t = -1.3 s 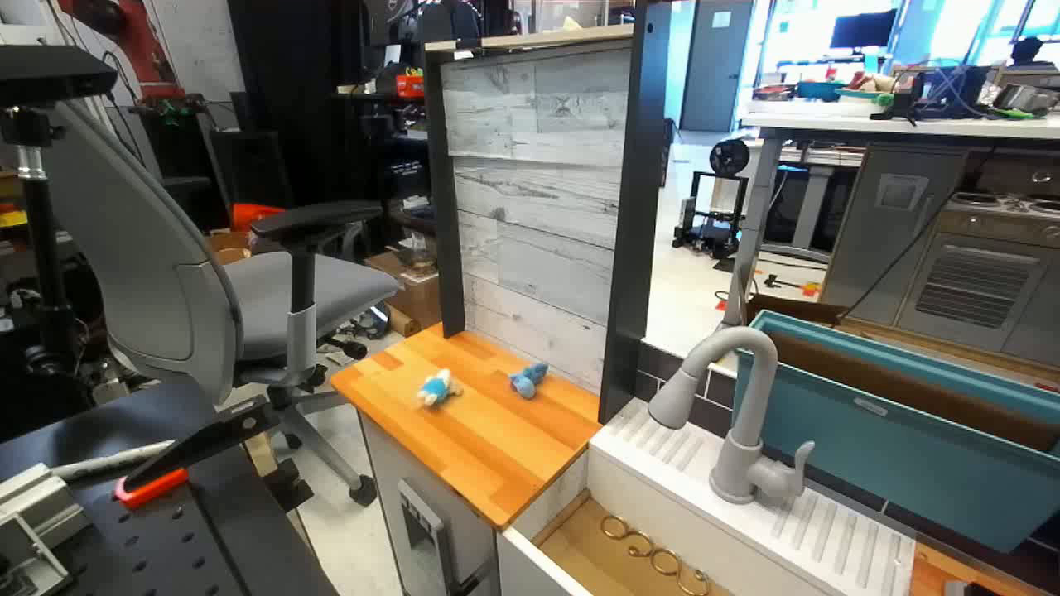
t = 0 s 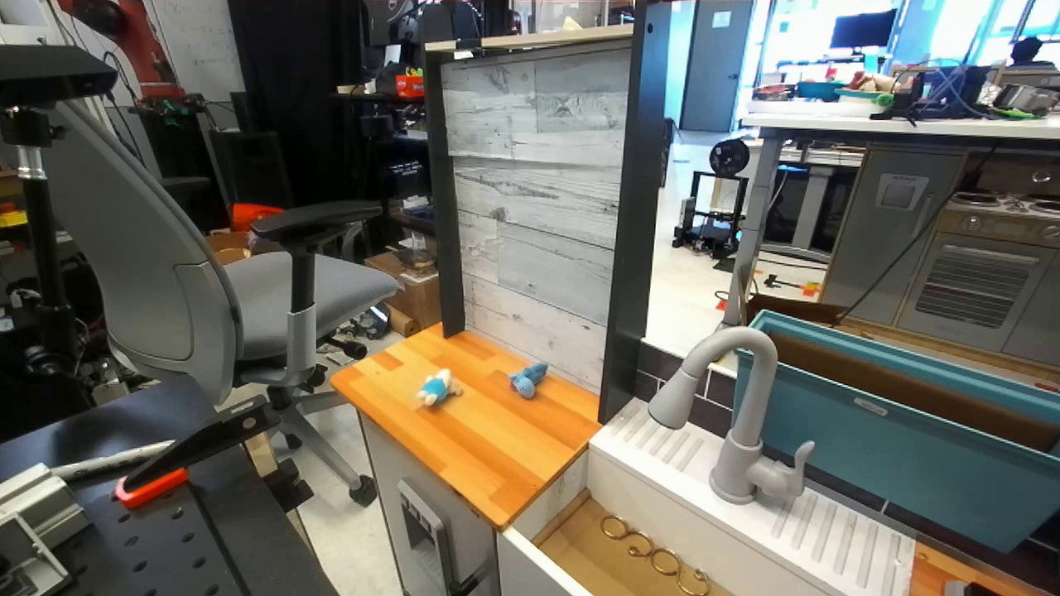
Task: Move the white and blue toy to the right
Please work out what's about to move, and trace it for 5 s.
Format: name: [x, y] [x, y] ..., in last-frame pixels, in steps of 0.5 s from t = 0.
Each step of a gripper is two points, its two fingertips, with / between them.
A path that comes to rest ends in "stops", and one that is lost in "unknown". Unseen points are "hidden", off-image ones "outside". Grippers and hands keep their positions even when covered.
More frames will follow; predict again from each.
black two-finger robot gripper: outside outside outside outside [237, 129]/[310, 182] [304, 230]/[369, 283] [381, 346]/[437, 400] [397, 375]/[450, 420] [404, 393]/[461, 425] [407, 393]/[464, 415] [414, 392]/[454, 407]

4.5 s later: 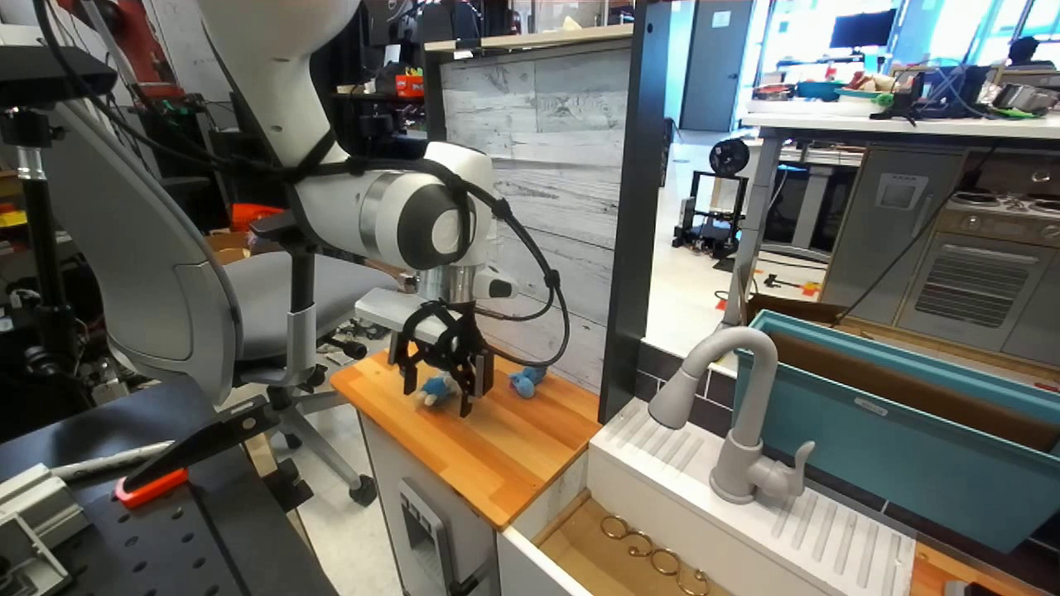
white and blue plush toy: [437, 389] [437, 389] [435, 385] [439, 384] [461, 395] [492, 428] [506, 468] [508, 481] [503, 471] stops
black two-finger robot gripper: [407, 392]/[464, 414] [415, 392]/[453, 407] [422, 384]/[445, 396] [433, 380]/[445, 391] [454, 390]/[467, 404] [487, 422]/[499, 438] [500, 461]/[513, 478] [501, 473]/[518, 491] [485, 460]/[512, 485] [458, 420]/[502, 463] [437, 370]/[488, 420]

